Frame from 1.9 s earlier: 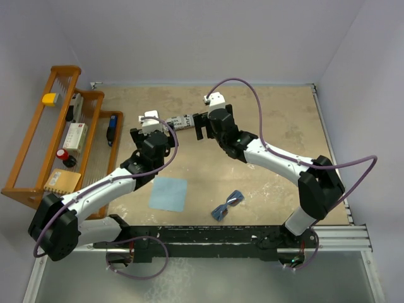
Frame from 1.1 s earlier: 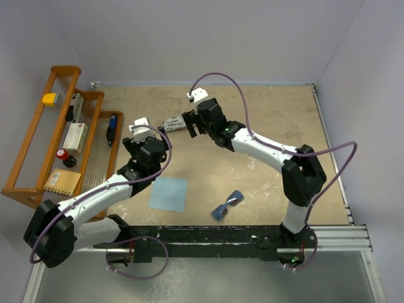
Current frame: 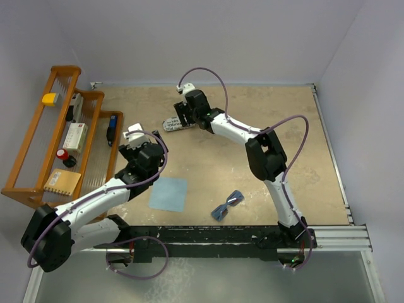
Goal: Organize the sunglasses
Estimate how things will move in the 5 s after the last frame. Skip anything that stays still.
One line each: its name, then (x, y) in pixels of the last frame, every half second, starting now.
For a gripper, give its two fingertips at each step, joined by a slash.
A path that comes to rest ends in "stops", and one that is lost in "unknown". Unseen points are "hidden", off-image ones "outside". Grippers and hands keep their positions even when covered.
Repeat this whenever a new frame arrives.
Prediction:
printed glasses case: (179, 123) (179, 123) (180, 125) (182, 132) (190, 146) (195, 154) (195, 155) (196, 155) (199, 155) hidden (201, 149)
robot's left gripper: (135, 148)/(157, 138) (136, 149)/(158, 140) (136, 149)/(158, 140) (136, 149)/(158, 141) (136, 149)/(158, 140) (136, 148)/(157, 139) (131, 151)/(151, 141) (130, 153)/(150, 142) stops
robot's right gripper: (183, 118)/(196, 112) (179, 116)/(193, 110) (176, 116)/(190, 111) (178, 124)/(191, 119) (187, 136)/(200, 131) (191, 148)/(204, 142) (194, 151)/(200, 147) (184, 177)/(184, 177) (178, 170)/(178, 170) (182, 163)/(182, 163) (189, 151)/(189, 151)

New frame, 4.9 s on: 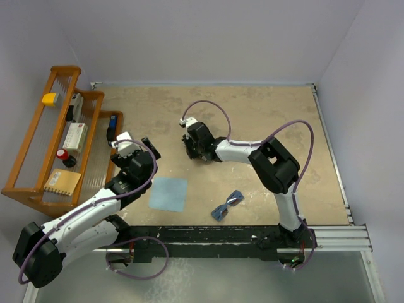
robot's left gripper: (129, 155)/(149, 144) (130, 155)/(150, 144) (131, 156)/(151, 146) (133, 158)/(153, 148) (134, 159)/(154, 149) stops
robot's right gripper: (188, 152)/(188, 152) (190, 147)/(190, 147) (185, 141)/(192, 138) (191, 140)/(201, 132) (198, 149)/(210, 138) (199, 155)/(212, 143) (194, 150)/(208, 138) (197, 152)/(209, 140) (198, 152)/(211, 142) (197, 152)/(209, 142) (198, 151)/(207, 143)

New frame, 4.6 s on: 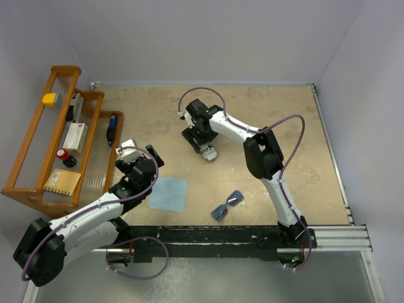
printed glasses case: (203, 146) (201, 143) (199, 140) (198, 137) (200, 141) (199, 144) (202, 147) (203, 150) stops
robot's left gripper: (135, 161)/(155, 151) (134, 162)/(154, 152) (134, 162)/(154, 152) (137, 159)/(158, 150) (153, 146)/(171, 140) (175, 139)/(188, 142) (182, 139)/(190, 153) (189, 142)/(193, 163) (196, 139)/(199, 160) (202, 135)/(204, 153) (198, 131)/(197, 146)
robot's right gripper: (197, 151)/(209, 142) (198, 151)/(207, 143) (197, 151)/(206, 144) (191, 142)/(200, 134) (194, 148)/(200, 139) (194, 150)/(196, 140) (197, 153)/(199, 142) (199, 157)/(198, 145) stops

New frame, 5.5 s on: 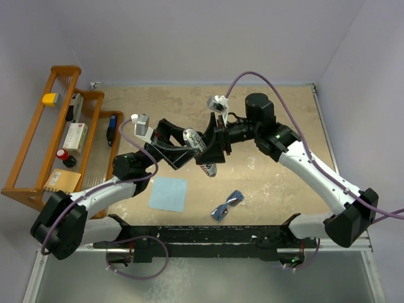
printed glasses case: (200, 152) (200, 152) (200, 151) (200, 150) (200, 150) (199, 151) (196, 149) (195, 147) (194, 145) (193, 143) (190, 141)
robot's left gripper: (202, 134)/(200, 149) (202, 135)/(199, 149) (202, 134)/(199, 150) (202, 133)/(200, 148) (202, 134)/(201, 146) (202, 135)/(200, 146) (197, 134)/(196, 147) (195, 133)/(194, 146) (191, 132)/(190, 147) (190, 131)/(189, 146) (187, 130)/(187, 146)
robot's right gripper: (196, 159)/(195, 148) (196, 159)/(195, 148) (196, 158)/(195, 147) (195, 157)/(195, 147) (196, 158)/(195, 147) (196, 158)/(195, 147) (194, 156)/(192, 145) (194, 151)/(190, 143) (195, 147)/(189, 141) (196, 143)/(188, 139) (194, 138)/(186, 135)

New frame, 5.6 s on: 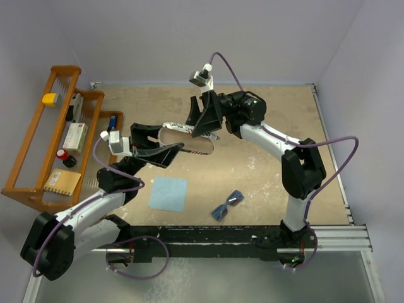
printed glasses case: (187, 138) (197, 169) (199, 167) (201, 153) (199, 141) (201, 137) (203, 135) stops
robot's left gripper: (182, 130)/(185, 147) (191, 161)/(189, 180) (193, 156)/(194, 173) (196, 144)/(199, 157) (190, 135)/(197, 141) (191, 135)/(199, 136) (195, 131)/(202, 131) (196, 131)/(202, 129) (196, 134)/(202, 131) (193, 136)/(199, 132) (191, 132)/(197, 130)
robot's right gripper: (191, 132)/(182, 133) (185, 105)/(185, 105) (199, 109)/(197, 110) (221, 107)/(220, 107) (224, 114)/(225, 113) stops

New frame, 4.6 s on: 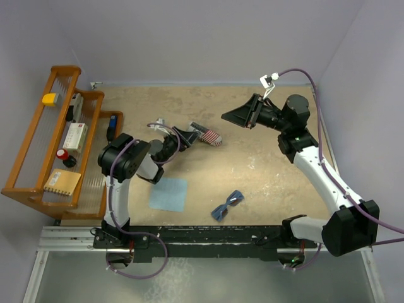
robot's left gripper: (193, 136)/(199, 133) (190, 134)/(196, 132) (189, 122)/(196, 121) (194, 131)/(200, 128) (193, 132)/(198, 128) (190, 130)/(195, 127) (188, 131)/(193, 128) (188, 131)/(192, 129) (188, 132)/(193, 129) (187, 131)/(192, 129) (169, 131)/(180, 129)
robot's right gripper: (222, 115)/(224, 115) (222, 117)/(223, 117) (219, 120)/(219, 120) (218, 125)/(218, 125) (217, 139)/(217, 139) (218, 149)/(218, 149) (219, 150)/(219, 150) (221, 143)/(221, 143) (220, 140)/(220, 140) (225, 137)/(225, 137) (214, 144)/(216, 144)

